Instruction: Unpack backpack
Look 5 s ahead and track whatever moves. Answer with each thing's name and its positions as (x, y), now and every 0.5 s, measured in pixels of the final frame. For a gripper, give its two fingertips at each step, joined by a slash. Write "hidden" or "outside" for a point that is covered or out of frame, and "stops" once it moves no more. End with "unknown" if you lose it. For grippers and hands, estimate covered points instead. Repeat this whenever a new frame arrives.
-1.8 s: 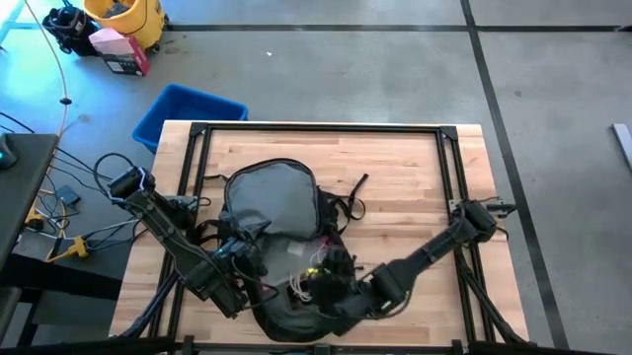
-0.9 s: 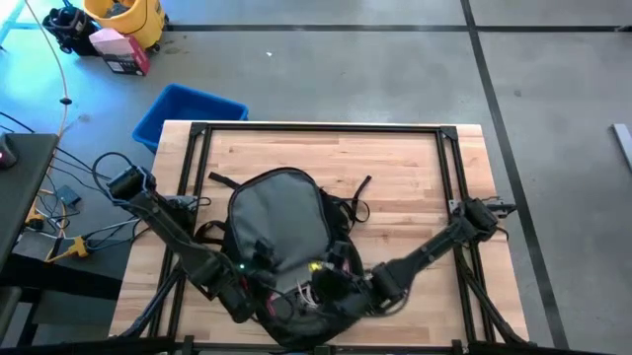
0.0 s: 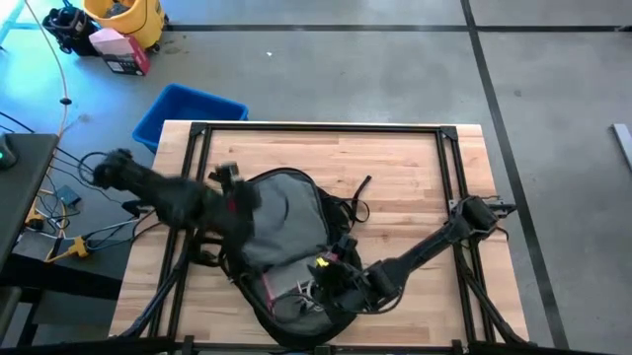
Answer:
black backpack: (292, 257) (292, 257) (292, 258) (294, 252) (297, 237) (300, 221) (302, 221) (304, 222) (307, 225) (319, 240) (320, 235)
robot's left gripper: (255, 190)/(258, 200) (243, 166)/(249, 177) (261, 179)/(263, 189) (270, 177)/(270, 177) (288, 200)/(288, 201) (301, 252)/(301, 252) (322, 208)/(322, 208) (325, 223)/(325, 223) (330, 264)/(330, 264) (332, 281)/(332, 281) (330, 236)/(330, 236)
robot's right gripper: (308, 262)/(317, 244) (303, 263)/(310, 245) (294, 266)/(299, 247) (281, 257)/(286, 239) (282, 227)/(291, 212) (293, 246)/(301, 229) (328, 283)/(338, 266) (314, 242)/(325, 227) (306, 199)/(320, 188) (329, 245)/(335, 229) (339, 251)/(346, 236)

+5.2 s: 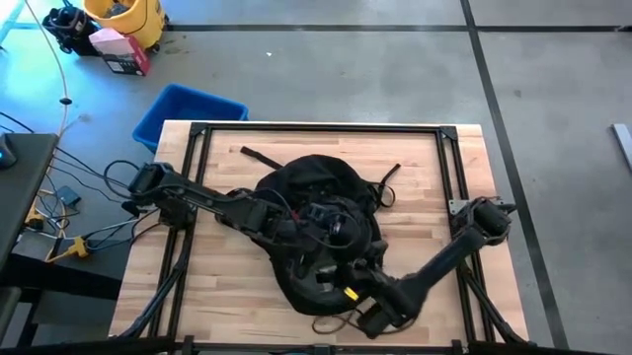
black backpack: (320, 233) (319, 233) (318, 233) (322, 215) (325, 203) (330, 198) (341, 194) (340, 196) (339, 198) (333, 201) (309, 209)
robot's left gripper: (329, 244)/(329, 244) (320, 263)/(316, 270) (308, 255)/(303, 266) (273, 243)/(270, 254) (276, 267)/(273, 278) (281, 212)/(279, 222) (274, 219)/(272, 229) (289, 256)/(287, 263) (269, 218)/(270, 223) (279, 225)/(280, 230) (289, 241)/(289, 246)
robot's right gripper: (341, 259)/(348, 244) (345, 275)/(353, 256) (330, 298)/(334, 276) (336, 264)/(342, 247) (344, 244)/(355, 229) (312, 263)/(318, 245) (349, 256)/(357, 240) (302, 289)/(303, 268) (336, 248)/(345, 231) (344, 256)/(355, 243) (319, 265)/(328, 247)

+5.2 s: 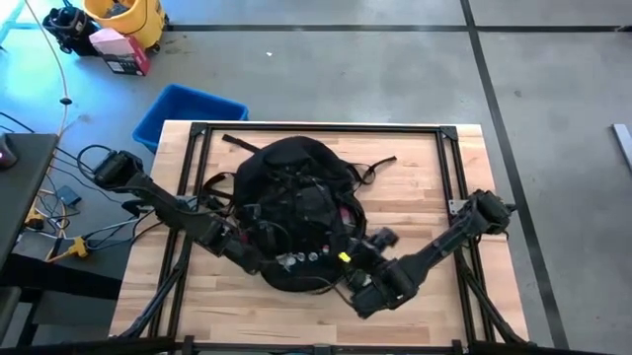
black backpack: (299, 212) (291, 208) (289, 207) (286, 221) (284, 220) (284, 220) (284, 220) (288, 227) stops
robot's left gripper: (276, 229)/(277, 233) (261, 217)/(261, 221) (267, 221)/(268, 225) (259, 214)/(260, 218) (258, 214)/(259, 217) (258, 214)/(259, 218) (259, 215)/(261, 219) stops
robot's right gripper: (348, 254)/(360, 239) (358, 223)/(366, 208) (333, 196)/(337, 187) (311, 234)/(311, 228) (329, 217)/(330, 210) (328, 229)/(326, 217) (326, 228)/(326, 227) (328, 242)/(328, 241) (336, 244)/(335, 231) (330, 244)/(330, 233) (325, 242)/(325, 233)

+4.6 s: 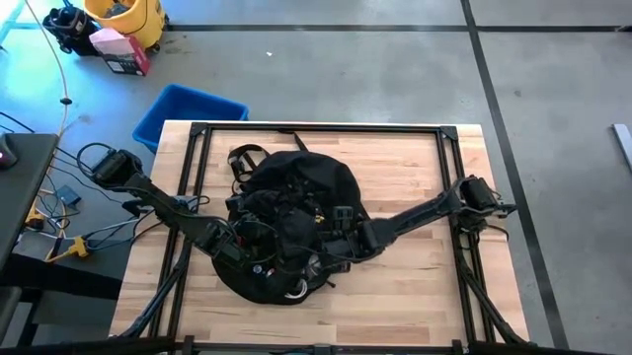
black backpack: (288, 227) (288, 227) (288, 228) (287, 228) (281, 223) (275, 225) (275, 226) (278, 226) (285, 217) (273, 202) (272, 205)
robot's left gripper: (260, 215)/(261, 219) (266, 217)/(267, 221) (307, 215)/(307, 220) (332, 209)/(332, 213) (321, 184)/(321, 184) (304, 167)/(304, 167) (306, 229)/(304, 235) (329, 251)/(319, 262) (337, 237)/(336, 238) (321, 220)/(321, 220) (319, 231)/(319, 231)
robot's right gripper: (329, 240)/(329, 229) (325, 242)/(325, 236) (325, 247)/(325, 247) (328, 253)/(328, 253) (328, 276)/(328, 276) (335, 279)/(335, 279) (345, 267)/(345, 267) (345, 266)/(345, 266) (344, 275)/(344, 275) (352, 276)/(352, 276) (334, 263)/(339, 249)

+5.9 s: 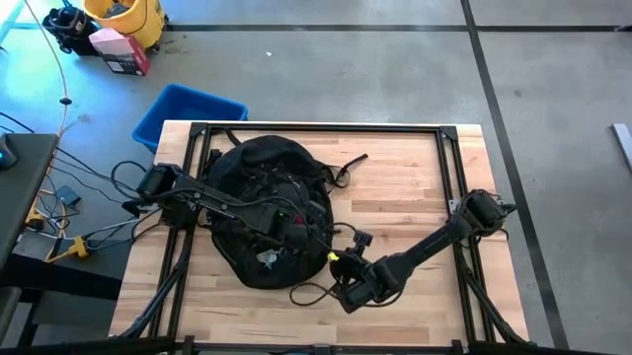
black backpack: (271, 211) (274, 206) (274, 204) (275, 204) (277, 206) (277, 206) (275, 212) (274, 220) (284, 236) (286, 240) (281, 228)
robot's left gripper: (317, 229)/(317, 229) (329, 207)/(329, 207) (302, 200)/(295, 211) (333, 228)/(323, 240) (338, 235)/(328, 246) (329, 243)/(329, 244) (330, 206)/(330, 206) (322, 216)/(321, 217) (340, 262)/(329, 272) (338, 271)/(326, 281) (333, 250)/(332, 250)
robot's right gripper: (336, 255)/(336, 255) (331, 263)/(331, 263) (341, 260)/(341, 260) (342, 261)/(342, 261) (340, 262)/(340, 262) (339, 268)/(339, 268) (314, 287)/(314, 287) (323, 295)/(323, 295) (338, 305)/(338, 305) (338, 305)/(338, 305) (338, 299)/(338, 299)

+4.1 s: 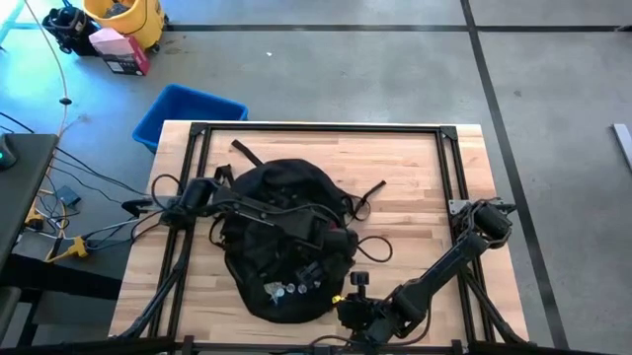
black backpack: (286, 240) (286, 241) (279, 225) (275, 206) (273, 193) (275, 191) (273, 189) (272, 193) (270, 203) (267, 206) (264, 209)
robot's left gripper: (341, 267)/(329, 278) (337, 272)/(326, 280) (331, 243)/(331, 244) (328, 210)/(327, 210) (321, 185)/(320, 186) (305, 182)/(305, 183) (304, 164)/(304, 164) (294, 155)/(294, 156) (305, 179)/(305, 180) (296, 148)/(296, 148) (283, 156)/(284, 163)
robot's right gripper: (337, 305)/(337, 305) (337, 305)/(337, 305) (337, 297)/(337, 297) (324, 280)/(324, 280) (329, 267)/(329, 267) (354, 247)/(354, 247) (302, 274)/(302, 274) (342, 254)/(342, 254) (365, 248)/(365, 248) (295, 281)/(295, 281) (336, 263)/(336, 263)

